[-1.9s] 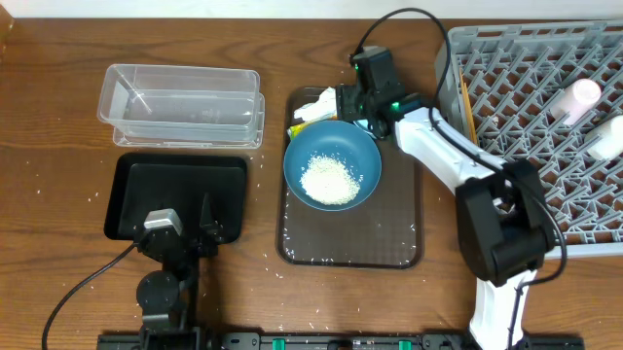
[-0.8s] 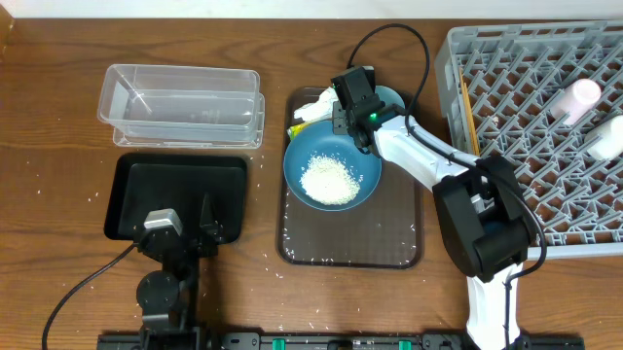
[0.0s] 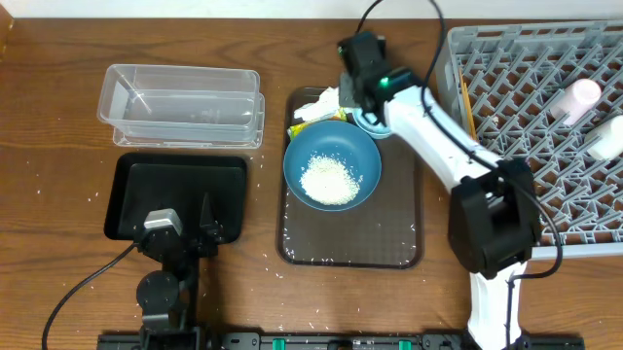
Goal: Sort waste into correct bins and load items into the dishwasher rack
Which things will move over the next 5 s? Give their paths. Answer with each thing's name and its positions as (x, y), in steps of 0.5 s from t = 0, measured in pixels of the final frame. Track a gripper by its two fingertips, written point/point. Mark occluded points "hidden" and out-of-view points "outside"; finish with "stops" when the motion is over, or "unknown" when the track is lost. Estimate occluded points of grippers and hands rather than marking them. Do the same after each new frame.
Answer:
small light blue bowl: (378, 112) (378, 112) (378, 112) (411, 110) (496, 106) (580, 101) (597, 123) (610, 141) (597, 135) (598, 141) (606, 150)
right gripper: (346, 103)/(368, 101) (343, 108)/(365, 107) (346, 113)/(361, 111) (386, 109)/(394, 109) (477, 92)/(485, 96) (568, 76)/(575, 84) (595, 99)/(600, 106) (616, 119)/(621, 125) (605, 119)/(610, 118) (609, 128)/(615, 125) (612, 143)/(618, 141)

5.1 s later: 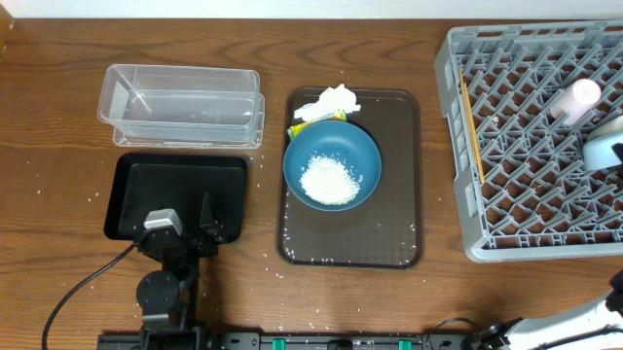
small light blue bowl: (607, 152) (606, 169) (604, 168) (604, 168) (604, 168) (604, 168) (604, 169) (605, 174) stops
right gripper: (612, 147)/(618, 144) outside outside (602, 147)/(615, 169) outside outside (613, 147)/(621, 162) (606, 158)/(620, 179) (615, 160)/(621, 170) stops

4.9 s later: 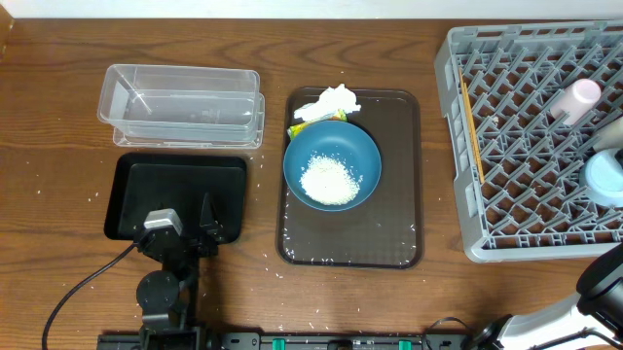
left gripper: (161, 200)/(207, 193) (161, 200)/(207, 193) (161, 200)/(207, 193) (161, 200)/(207, 193) (161, 200)/(207, 193) (161, 200)/(207, 193) (175, 182)/(220, 183) (189, 165)/(232, 172) (228, 150)/(258, 158) (294, 136)/(304, 175) (362, 146)/(356, 181)
right gripper: (615, 156)/(621, 165) outside outside outside outside (594, 113)/(600, 126) stops

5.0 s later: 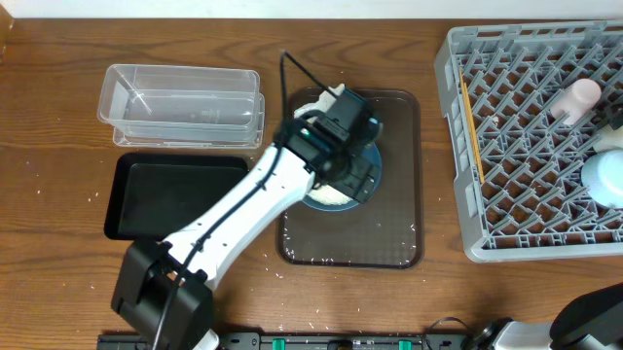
dark blue plate: (332, 165) (332, 165) (332, 165) (334, 167) (334, 167) (315, 158) (263, 151) (228, 149) (216, 154) (204, 158) (190, 160)
pile of white rice: (329, 181) (329, 181) (329, 181) (329, 181) (328, 182) (309, 176) (263, 169) (229, 169) (212, 179) (196, 189) (191, 197)
left gripper: (362, 146)/(356, 181) (386, 156)/(371, 185) (382, 165)/(362, 183) (381, 180)/(369, 182) (378, 183)/(371, 180) (360, 168)/(353, 166) (305, 140)/(299, 142) (261, 123)/(255, 127) (234, 121)/(228, 126) (207, 120)/(201, 125) (183, 123)/(177, 129)

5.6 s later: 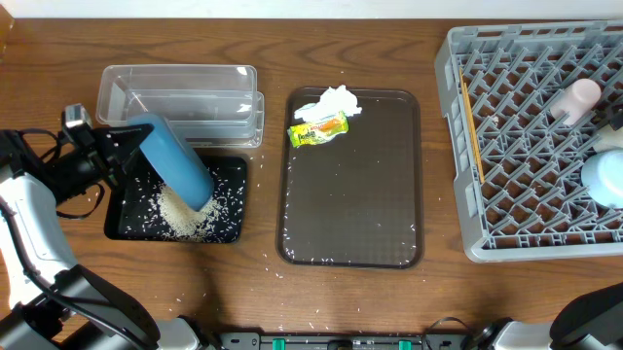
dark blue plate: (172, 161) (170, 161) (173, 158) (197, 157) (276, 129) (356, 175) (359, 182) (361, 189) (364, 195) stops
left gripper: (154, 126)/(148, 133) (154, 130)/(148, 137) (159, 129)/(153, 137) (185, 131)/(179, 139) (308, 124)/(302, 132) (397, 173)/(390, 176) (369, 145)/(372, 152) (340, 117)/(354, 129) (311, 89)/(336, 105) (317, 96)/(336, 107) (321, 104)/(331, 109)

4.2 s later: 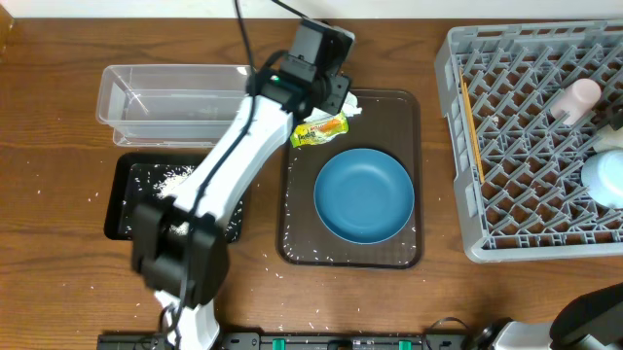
crumpled white napkin: (329, 104) (330, 105) (330, 99) (327, 58) (293, 64) (249, 88) (204, 111) stops
yellow-green snack wrapper: (318, 129) (319, 131) (319, 132) (318, 134) (317, 134) (317, 134) (317, 134) (317, 134) (317, 134) (317, 134) (292, 104)
left gripper: (313, 91)/(340, 105) (318, 99)/(335, 108) (322, 100)/(330, 105) (320, 61)/(327, 66) (283, 60)/(296, 59) (234, 72)/(254, 64) (184, 85)/(213, 70) (270, 94)/(296, 101) (302, 117)/(326, 136) (308, 127)/(323, 139) (287, 100)/(295, 105)

